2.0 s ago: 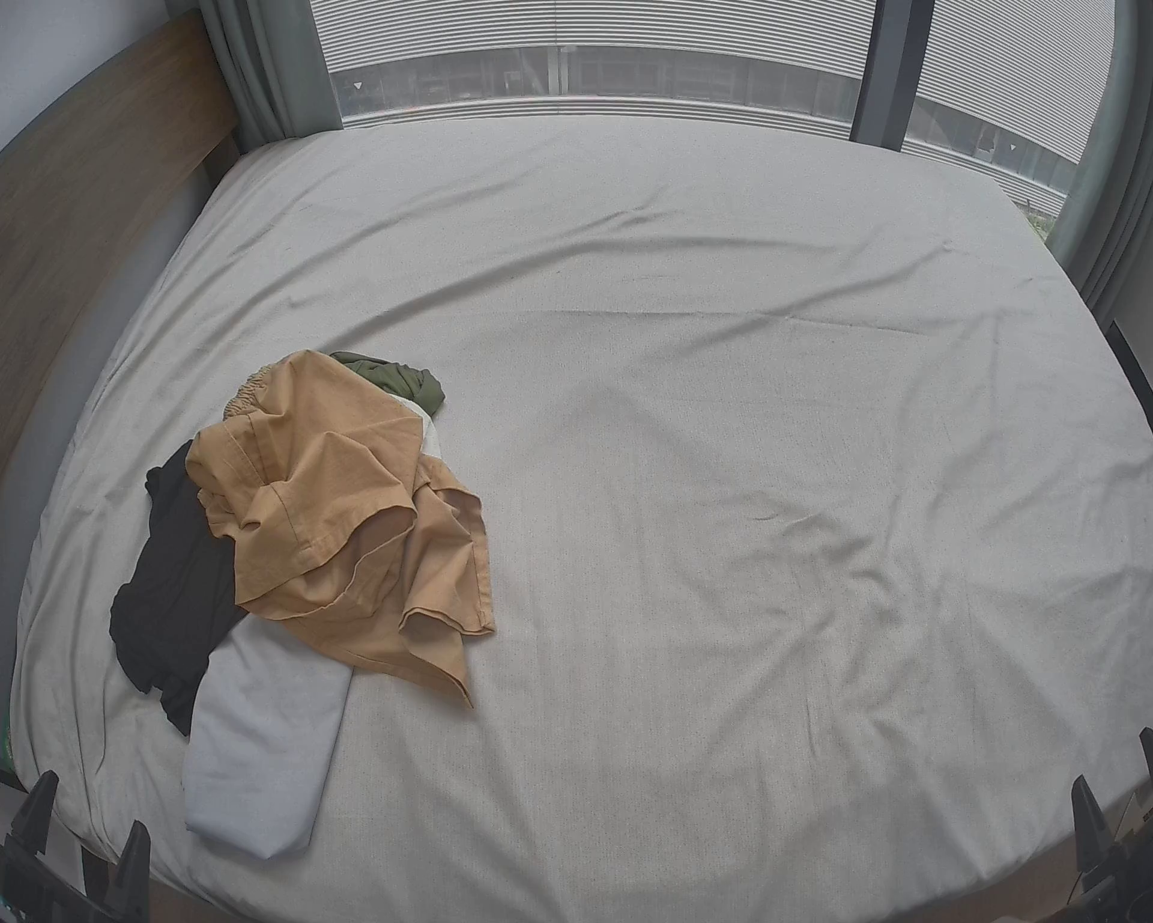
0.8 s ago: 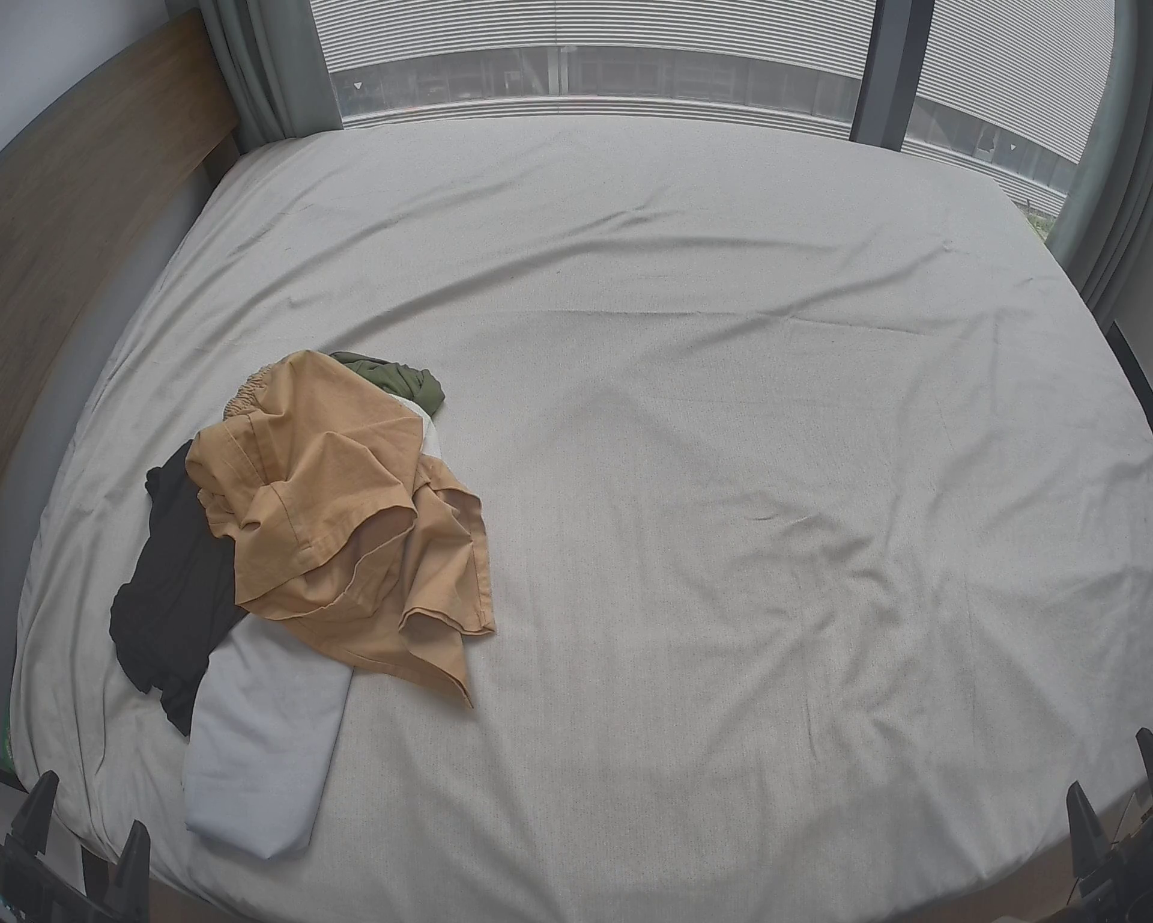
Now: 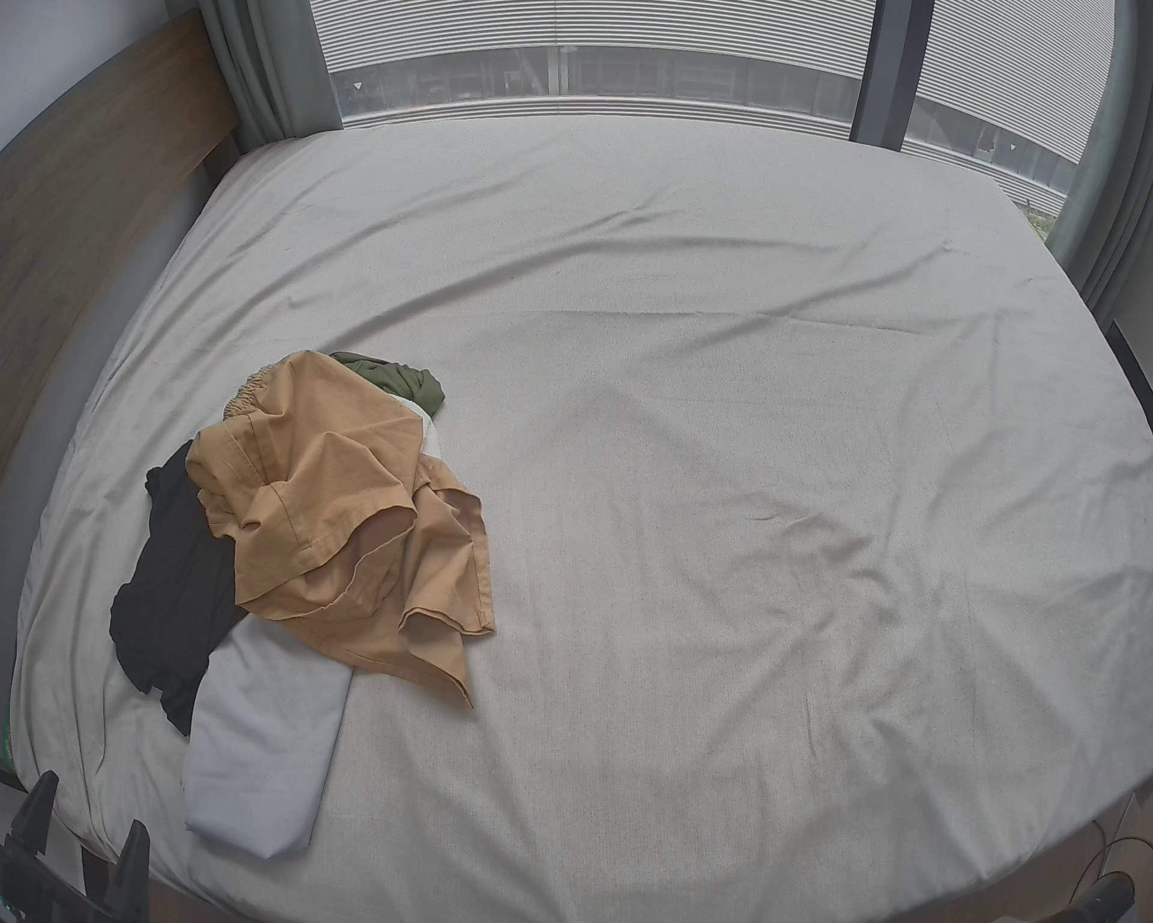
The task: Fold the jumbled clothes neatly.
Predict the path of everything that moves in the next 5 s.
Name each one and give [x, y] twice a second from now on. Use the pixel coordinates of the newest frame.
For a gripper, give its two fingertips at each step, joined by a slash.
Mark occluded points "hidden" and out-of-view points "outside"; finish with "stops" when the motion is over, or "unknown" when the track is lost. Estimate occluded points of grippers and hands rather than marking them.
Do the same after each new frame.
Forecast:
robot's right gripper: outside outside [1059, 527]/[1068, 515] [937, 500]/[968, 496] [784, 515]/[841, 506] [621, 525]/[704, 513] [538, 579]/[627, 559] [453, 644]/[543, 621] [422, 688]/[507, 665] [405, 695]/[489, 675] [440, 682]/[450, 680]

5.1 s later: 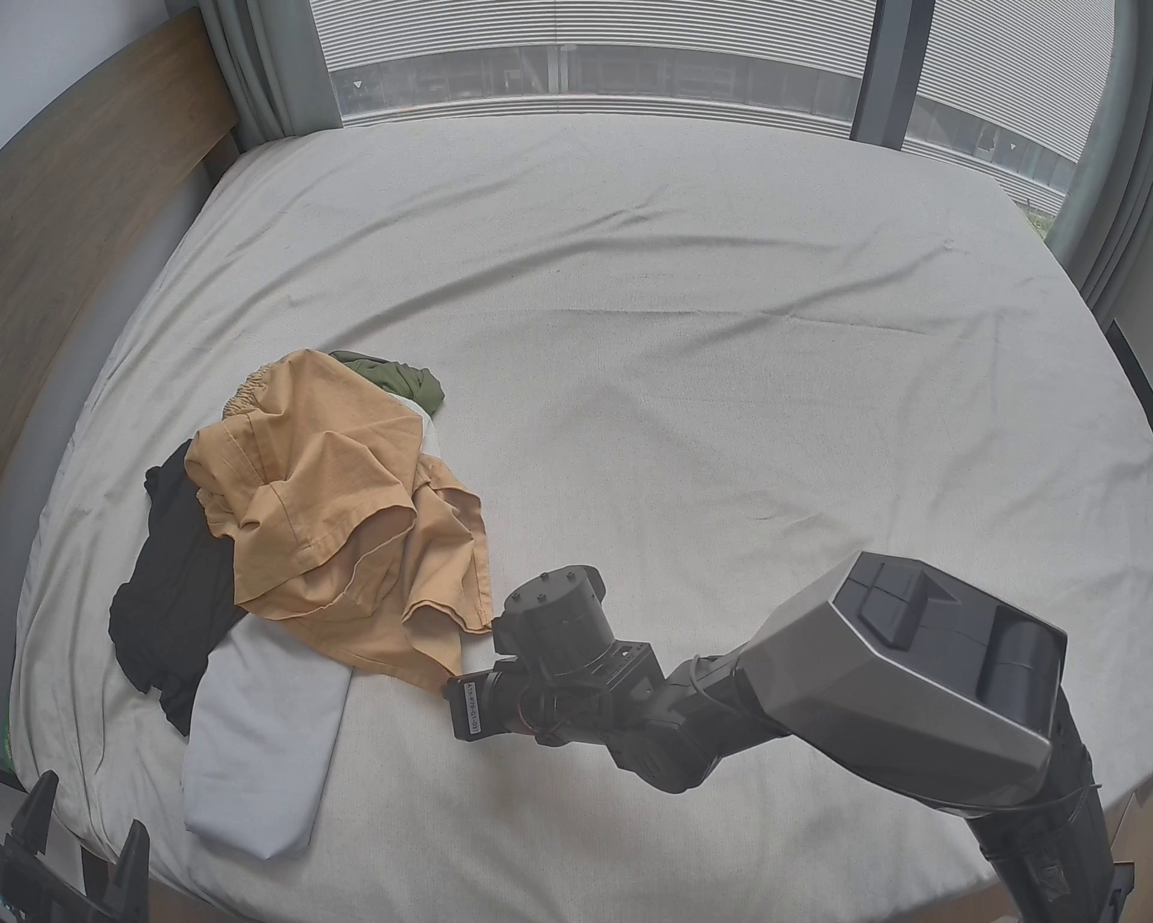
tan shorts: [348, 517] [363, 532] [376, 547] [391, 564] [406, 581] [432, 611] [472, 649] [510, 678] [543, 695] [572, 705] [602, 711]
robot's right gripper: [445, 683]/[449, 682] [488, 708]/[493, 707] [508, 731]/[513, 730] [536, 763]/[541, 762] [565, 791]/[569, 789] [604, 824]/[608, 822] [671, 856]/[676, 853] [742, 861]/[746, 859] [802, 838]/[806, 836] [849, 809]/[853, 807] [883, 798]/[886, 797]

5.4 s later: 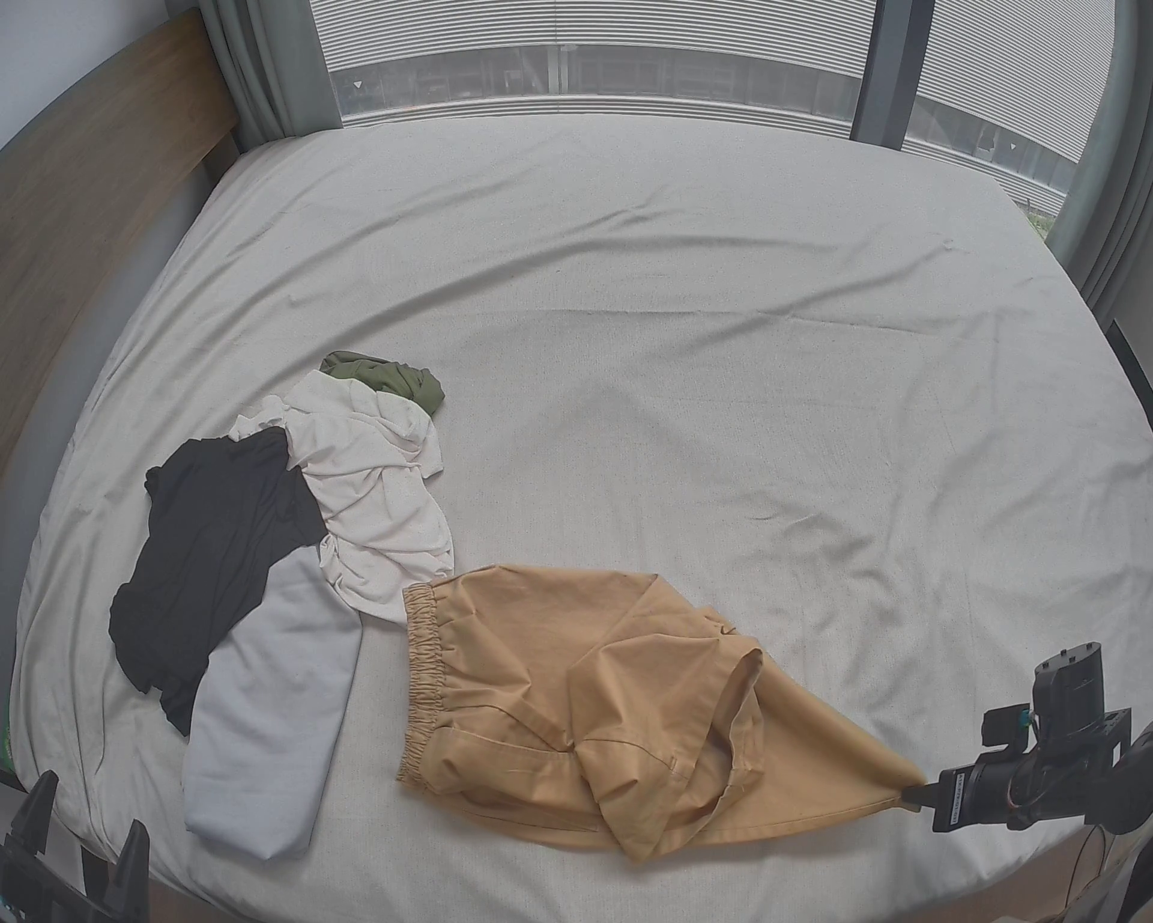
tan shorts: [625, 716] [658, 726] [676, 732] stops
robot's right gripper: [910, 786]/[913, 785] [936, 798]/[939, 797] [956, 786]/[959, 786] [956, 788]/[959, 788] [931, 757]/[985, 749] [893, 774]/[932, 724] [851, 753]/[888, 707] [793, 751]/[839, 712] [758, 765]/[808, 730] [729, 759]/[780, 726] [718, 751]/[757, 725]

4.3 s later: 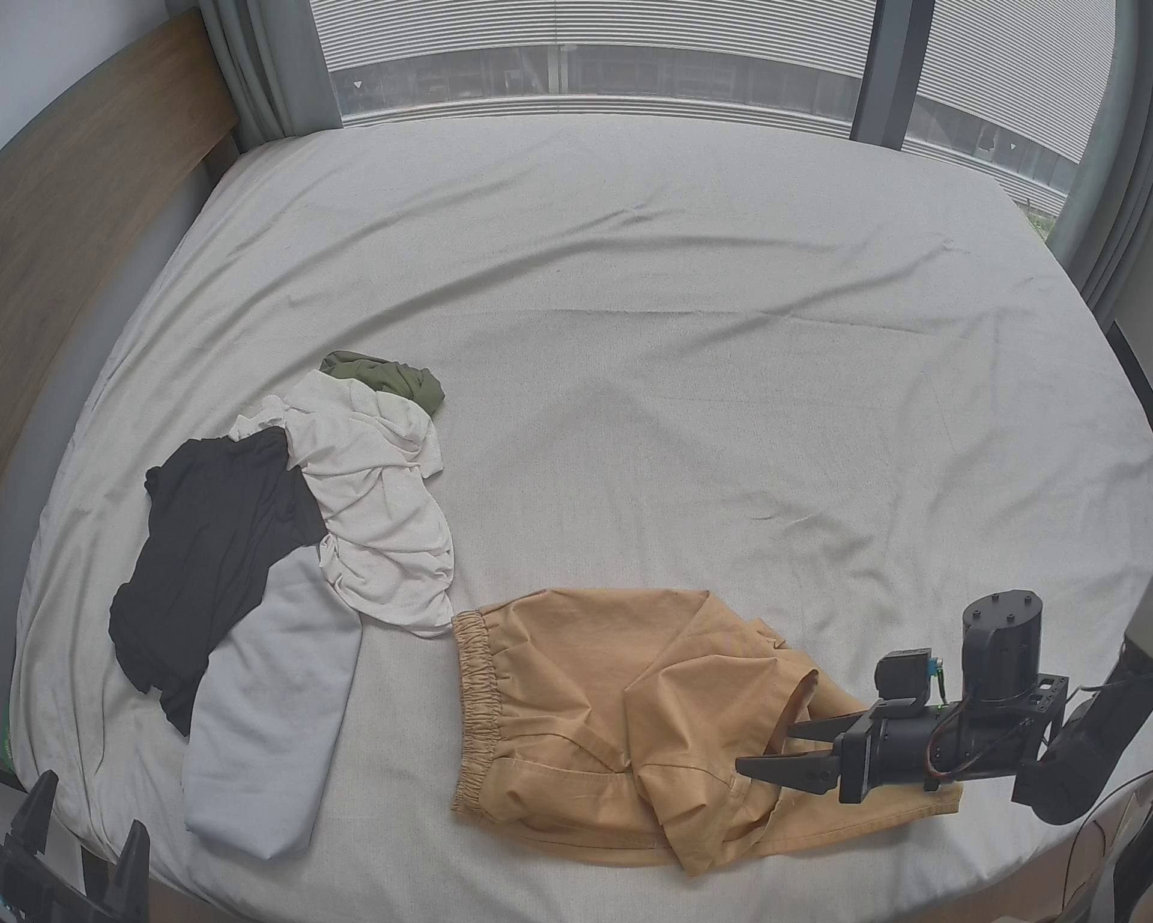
robot's right gripper: [736, 758]/[787, 724] [718, 759]/[769, 726] [731, 755]/[733, 754] [764, 697]/[765, 696] [784, 662]/[785, 662] [772, 672]/[790, 673] [744, 713]/[773, 707] [720, 743]/[750, 730] [694, 781]/[724, 757] [692, 782]/[721, 754] [705, 766]/[709, 762]

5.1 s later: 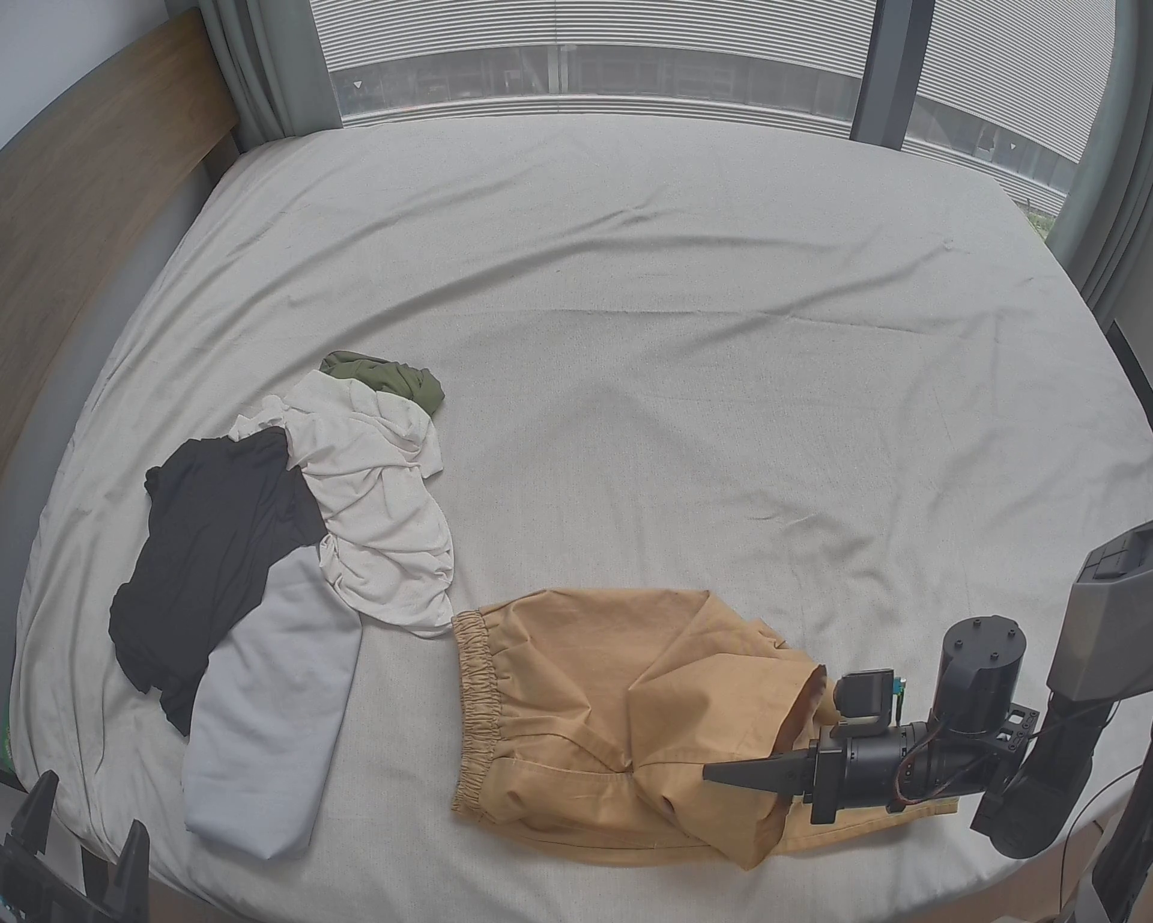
robot's left gripper: [54, 772]/[137, 822] [54, 772]/[136, 822] [55, 772]/[139, 825] outside/[12, 730] outside/[13, 596] [83, 389]/[110, 436] [184, 413]/[238, 453] [252, 549]/[321, 602] [320, 559]/[388, 610] [374, 553]/[451, 600] [349, 664]/[421, 712]
robot's right gripper: [706, 766]/[707, 764] [710, 762]/[711, 761] [738, 730]/[739, 729] [746, 725]/[747, 724] [746, 727]/[747, 726] [750, 720]/[750, 718] [772, 691]/[773, 689] [772, 689]/[773, 688] [774, 688]/[775, 687] stops

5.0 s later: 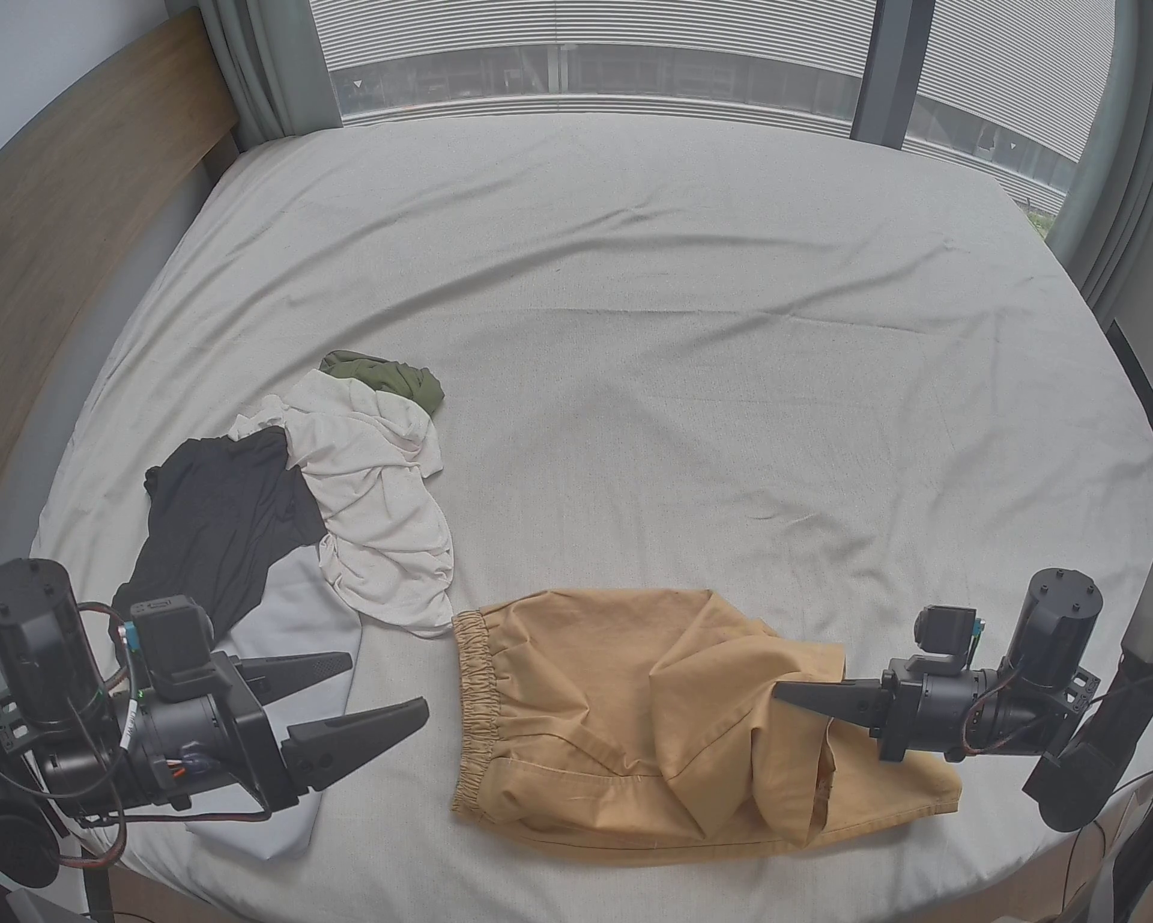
robot's left gripper: [349, 664]/[421, 712] [372, 691]/[444, 726] [407, 696]/[477, 726] [434, 703]/[499, 719] [463, 733]/[527, 745] [488, 747]/[552, 759] [503, 738]/[567, 748] [512, 757]/[578, 771] [522, 772]/[588, 788] [539, 773]/[606, 791] [567, 785]/[572, 786]

